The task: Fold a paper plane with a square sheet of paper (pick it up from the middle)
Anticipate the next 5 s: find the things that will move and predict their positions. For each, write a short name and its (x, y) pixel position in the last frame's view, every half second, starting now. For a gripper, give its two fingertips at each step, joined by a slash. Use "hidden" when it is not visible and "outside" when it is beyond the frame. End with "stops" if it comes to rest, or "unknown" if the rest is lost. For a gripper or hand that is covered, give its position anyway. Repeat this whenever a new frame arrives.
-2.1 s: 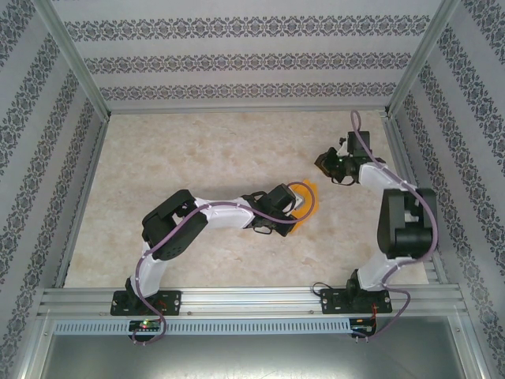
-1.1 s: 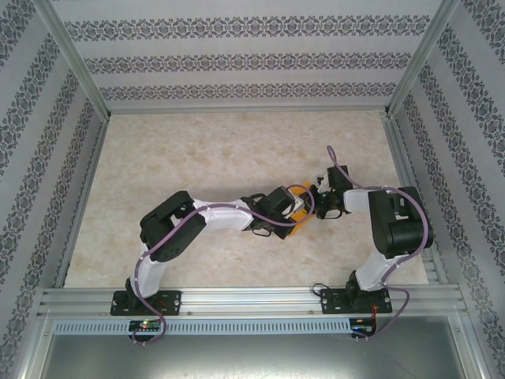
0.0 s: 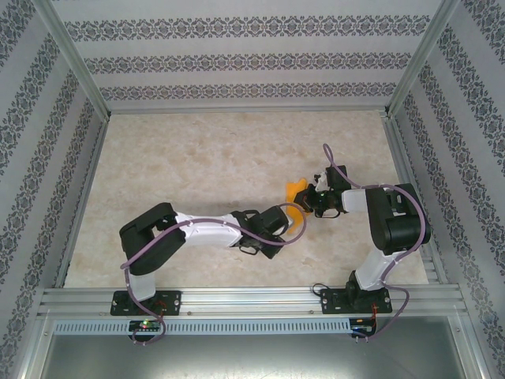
robot's left gripper: (276, 246)/(276, 246) (289, 235)/(289, 236) (295, 226)/(295, 227) (291, 229)/(292, 229) (292, 230)/(292, 231) (291, 239)/(291, 239) (294, 209)/(294, 210) (292, 217)/(292, 217) (292, 222)/(292, 222) (290, 228)/(290, 228) (283, 236)/(284, 237)

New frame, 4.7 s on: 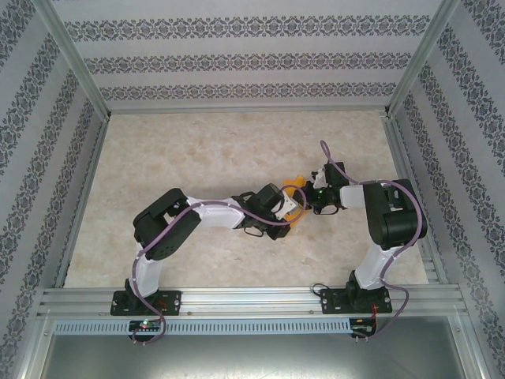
robot's left gripper: (287, 232)/(287, 232) (281, 238)/(281, 239) (293, 217)/(294, 218) (291, 204)/(294, 206) (286, 204)/(289, 206) (281, 203)/(288, 204) (284, 198)/(291, 197) (288, 196)/(294, 195) (289, 198)/(292, 198) (291, 198)/(292, 198) (295, 186)/(295, 186)
robot's right gripper: (292, 200)/(292, 200) (292, 200)/(292, 200) (292, 200)/(295, 202) (299, 199)/(304, 204) (295, 200)/(300, 205) (292, 196)/(297, 201) (295, 194)/(300, 199) (295, 193)/(300, 198) (299, 193)/(303, 199) (298, 192)/(302, 199) (296, 180)/(301, 187)

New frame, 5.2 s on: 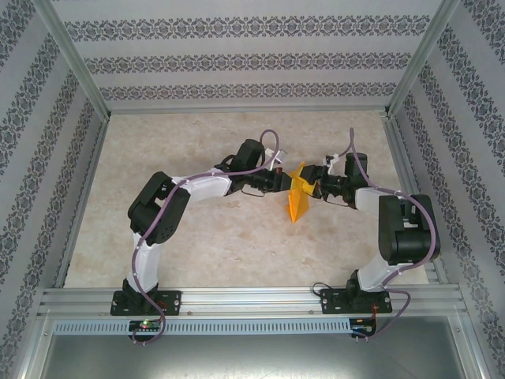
orange folded paper: (298, 193) (298, 190) (298, 187) (296, 185) (295, 182) (294, 179) (294, 178) (294, 178) (290, 174) (265, 163) (252, 182)
robot's left gripper: (294, 187)/(294, 187) (292, 185)/(292, 185) (287, 185)/(292, 184) (272, 189)/(284, 186) (277, 197)/(288, 191) (285, 198)/(292, 193) (289, 196)/(291, 194) (289, 194)/(291, 193) (287, 194)/(287, 194) (249, 176)/(250, 177) (234, 194)/(234, 195)
robot's right gripper: (296, 175)/(299, 183) (296, 175)/(298, 181) (297, 179)/(297, 179) (297, 174)/(297, 174) (294, 170)/(294, 170) (294, 169)/(294, 169) (294, 169)/(294, 169) (295, 169)/(295, 169) (296, 167)/(297, 173) (302, 173)/(308, 181) (304, 167)/(311, 176)

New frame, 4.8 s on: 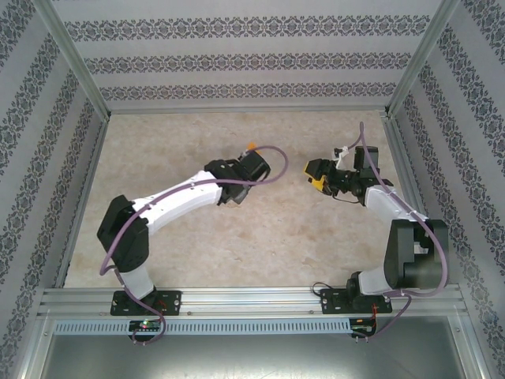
orange folded paper: (248, 167) (258, 203) (268, 205) (273, 208) (269, 211) (265, 214) stops
robot's left gripper: (230, 182)/(230, 183) (246, 210)/(247, 212) (256, 220)/(261, 234) (247, 209)/(261, 223) (217, 198)/(234, 198) (221, 200)/(237, 199) (227, 203)/(242, 201) (240, 209)/(254, 207) (255, 212)/(264, 210) stops
robot's right gripper: (302, 170)/(309, 179) (306, 170)/(312, 180) (305, 171)/(312, 180) (288, 187)/(292, 191) (260, 210)/(262, 211) (259, 213)/(261, 214) (267, 223)/(267, 223) stops

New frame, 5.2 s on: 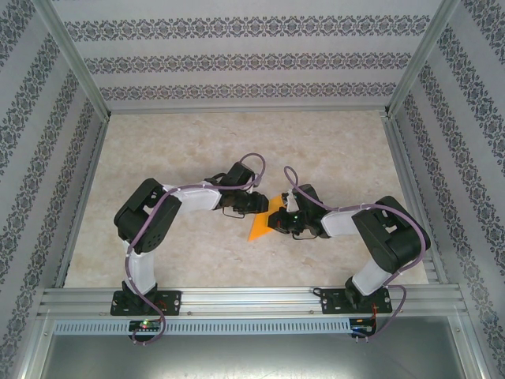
orange folded paper: (265, 216) (266, 215) (267, 214) (267, 213) (267, 213) (267, 213) (270, 213) (272, 214) (275, 215) stops
robot's left gripper: (259, 210)/(267, 209) (261, 209)/(263, 209) (260, 209)/(261, 209) (258, 210)/(261, 210) (255, 214)/(259, 214) (257, 216)/(259, 216) (259, 219)/(260, 219) (264, 220)/(265, 220) (269, 222)/(271, 222) stops
robot's right gripper: (267, 224)/(267, 224) (268, 224)/(268, 224) (267, 224)/(269, 225) (269, 226)/(270, 227) (269, 226)/(269, 226) (269, 226)/(269, 226) (270, 226)/(270, 226) (270, 226)/(270, 226) (272, 225)/(272, 225) (276, 224)/(276, 224) (278, 225)/(278, 225)

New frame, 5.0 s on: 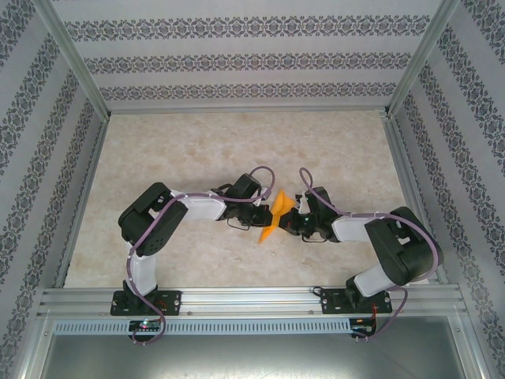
robot's left gripper: (270, 223)/(272, 223) (272, 223)/(273, 223) (273, 223)/(274, 223) (274, 224)/(276, 224) (274, 224)/(277, 224) (274, 224)/(280, 225) (274, 225)/(279, 226) (274, 226)/(277, 227) (274, 225)/(277, 226) (269, 227)/(272, 228) (271, 234)/(274, 235)
robot's right gripper: (278, 225)/(278, 225) (278, 225)/(278, 225) (278, 225)/(278, 225) (278, 224)/(278, 224) (279, 224)/(279, 224) (286, 218)/(286, 218) (289, 211)/(289, 211) (280, 217)/(280, 217) stops

